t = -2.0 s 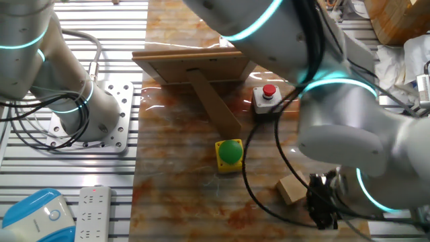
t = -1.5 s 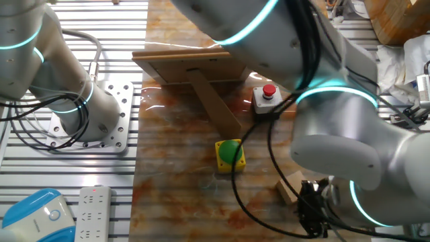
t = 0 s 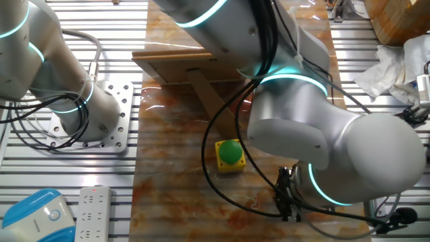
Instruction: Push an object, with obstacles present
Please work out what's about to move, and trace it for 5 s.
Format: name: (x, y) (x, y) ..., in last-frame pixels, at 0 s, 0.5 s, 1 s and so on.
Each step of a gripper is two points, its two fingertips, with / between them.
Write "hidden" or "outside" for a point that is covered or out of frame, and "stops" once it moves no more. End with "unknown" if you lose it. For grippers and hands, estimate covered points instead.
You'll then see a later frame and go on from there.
gripper: (277, 200)/(277, 200) (277, 200)/(277, 200) (277, 199)/(277, 199) (280, 195)/(280, 195) (286, 192)/(286, 192) (292, 187)/(292, 187) (297, 184)/(297, 184) (303, 181)/(303, 181) (307, 178)/(307, 178) (307, 179)/(307, 179) (313, 193)/(313, 193)

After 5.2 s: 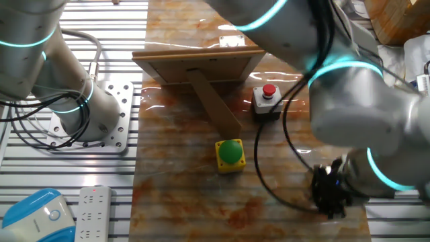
wooden block: hidden hidden (322, 179) (322, 179) (322, 179) (321, 177) (317, 172) (316, 167) (315, 164) (315, 161) (314, 159)
gripper: (311, 202)/(311, 202) (311, 212)/(311, 212) (321, 212)/(321, 212) (329, 206)/(329, 206) (325, 201)/(325, 201) (322, 196)/(322, 196) (319, 190)/(319, 190) (315, 183)/(315, 183) (312, 180)/(312, 180) (309, 176)/(309, 176) (309, 177)/(309, 177)

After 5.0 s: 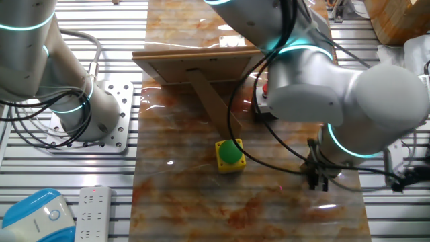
gripper: (310, 178)/(310, 178) (312, 185)/(312, 185) (312, 185)/(312, 185) (312, 184)/(312, 184) (311, 184)/(311, 184) (314, 184)/(314, 184) (319, 178)/(319, 178) (322, 171)/(322, 171) stops

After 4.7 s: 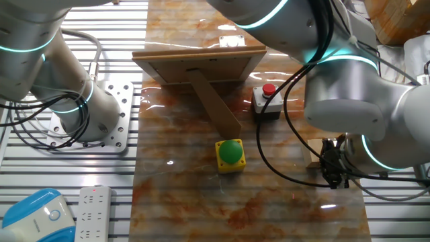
wooden block: (316, 154) (316, 148) (315, 142) (315, 134) (315, 125) (315, 118) (315, 117) (315, 118) stops
gripper: (320, 171)/(320, 171) (319, 169)/(319, 169) (320, 160)/(320, 160) (322, 150)/(322, 150) (325, 139)/(325, 139) (326, 131)/(326, 131) (326, 130)/(326, 130) (327, 134)/(327, 134) (329, 138)/(329, 138) (330, 135)/(330, 135) (330, 132)/(330, 132)

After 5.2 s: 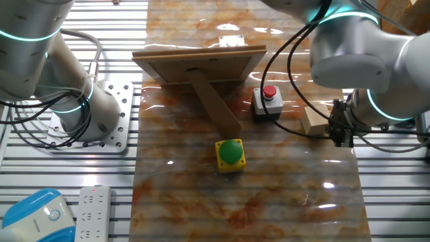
wooden block: (316, 120) (316, 120) (315, 120) (314, 117) (312, 114) (310, 111) stops
gripper: (329, 132)/(329, 132) (328, 135)/(328, 135) (327, 136)/(327, 136) (325, 132)/(325, 132) (324, 130)/(324, 130) (322, 126)/(322, 126) (321, 125)/(321, 125) (320, 124)/(320, 124) (320, 124)/(320, 124) (326, 133)/(326, 133) (330, 133)/(330, 133)

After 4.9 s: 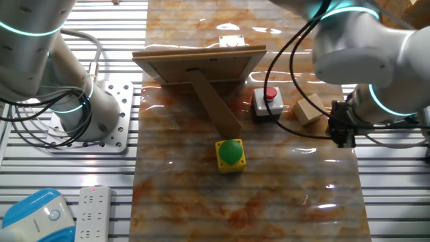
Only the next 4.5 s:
wooden block: (309, 109) (310, 110) (310, 110) hidden hidden hidden hidden hidden (313, 107) (318, 104)
gripper: (329, 134)/(329, 134) (330, 132)/(330, 132) (313, 129)/(313, 129) (302, 130)/(302, 130) (297, 124)/(297, 124) (294, 122)/(294, 122) (294, 122)/(294, 122) (296, 120)/(296, 120) (302, 115)/(302, 115) (308, 109)/(308, 109)

